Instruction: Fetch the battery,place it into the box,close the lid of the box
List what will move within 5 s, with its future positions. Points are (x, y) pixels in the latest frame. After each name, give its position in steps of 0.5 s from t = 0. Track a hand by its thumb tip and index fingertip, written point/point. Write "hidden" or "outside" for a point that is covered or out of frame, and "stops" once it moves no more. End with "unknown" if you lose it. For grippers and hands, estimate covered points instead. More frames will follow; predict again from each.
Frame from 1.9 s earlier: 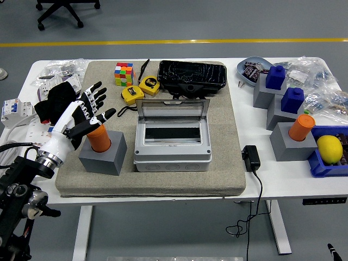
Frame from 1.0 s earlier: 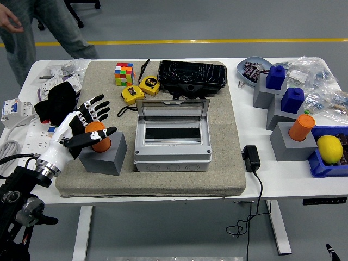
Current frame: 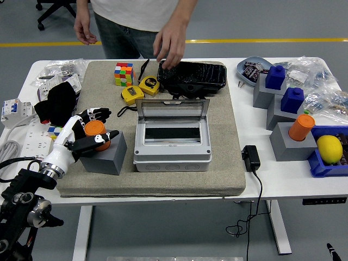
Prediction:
orange cylindrical battery: (97, 136) (98, 136) (99, 136) (104, 136) (104, 136) (102, 137) (102, 138) (101, 137) (97, 136) (102, 126) (123, 123)
left robot hand: (118, 132)/(108, 110) (121, 132)/(111, 111) (123, 132)/(113, 113) (128, 132)/(119, 114) (130, 133)/(119, 120) (128, 132)/(109, 127) (129, 132)/(107, 129) (127, 130)/(99, 130) (124, 122)/(93, 126) (134, 116)/(101, 118) (152, 130)/(126, 125)
human hand on the left: (89, 38)/(96, 41) outside (142, 23)/(142, 28) (135, 28)/(140, 33) (135, 28)/(140, 33) (107, 4)/(105, 9) outside outside outside outside outside
human hand on the right: (155, 54)/(159, 60) (170, 100)/(166, 113) (167, 100)/(162, 113) stops

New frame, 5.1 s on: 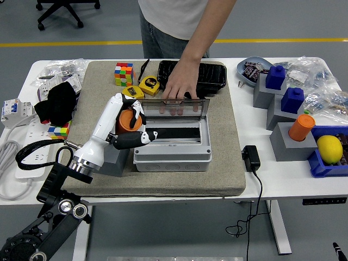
orange cylindrical battery: (128, 123) (162, 135) (176, 135) (179, 131) (177, 128) (176, 127) (176, 128) (177, 132) (177, 139) stops
left robot hand: (157, 134)/(132, 127) (195, 152)/(164, 142) (208, 154)/(179, 142) (211, 150)/(183, 138) (208, 147)/(182, 136) (205, 146)/(181, 134) (205, 145)/(184, 131) (206, 147)/(192, 126) (207, 146)/(200, 125) (217, 148)/(207, 125) (228, 134)/(217, 101)

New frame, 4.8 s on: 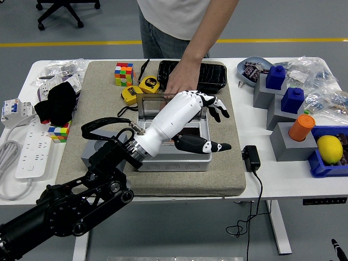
tinted transparent box lid: (172, 106) (172, 106) (172, 106) (172, 106) (172, 107) (173, 112) (175, 121) (175, 131) stops
left robot hand: (231, 147)/(219, 121) (223, 114)/(214, 72) (203, 96)/(184, 59) (194, 105)/(173, 75) (186, 113)/(166, 91) (189, 119)/(170, 103) (198, 132)/(176, 118) (202, 145)/(182, 131) (185, 100)/(175, 96) (104, 26)/(123, 29) (36, 32)/(49, 18)
human hand on the right: (167, 100)/(162, 113) (167, 100)/(162, 113) (167, 100)/(162, 113) (167, 100)/(162, 113) (167, 100)/(162, 112) (168, 100)/(163, 112) (168, 100)/(162, 114) (166, 100)/(160, 111) (131, 78)/(130, 87) (80, 46)/(85, 52) outside

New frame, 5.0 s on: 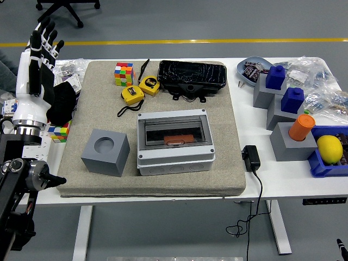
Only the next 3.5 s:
left robot hand: (36, 32)/(49, 18) (54, 61)/(58, 53) (54, 69)/(70, 66) (58, 71)/(76, 71) (57, 72)/(76, 73) (53, 70)/(73, 71) (49, 68)/(70, 70) (48, 69)/(69, 71)
right robot hand: (338, 239)/(341, 260) (332, 238)/(334, 260) (321, 236)/(320, 257) (320, 234)/(319, 254) (319, 232)/(318, 253) (316, 232)/(315, 253) (315, 231)/(314, 251) (315, 234)/(314, 256)

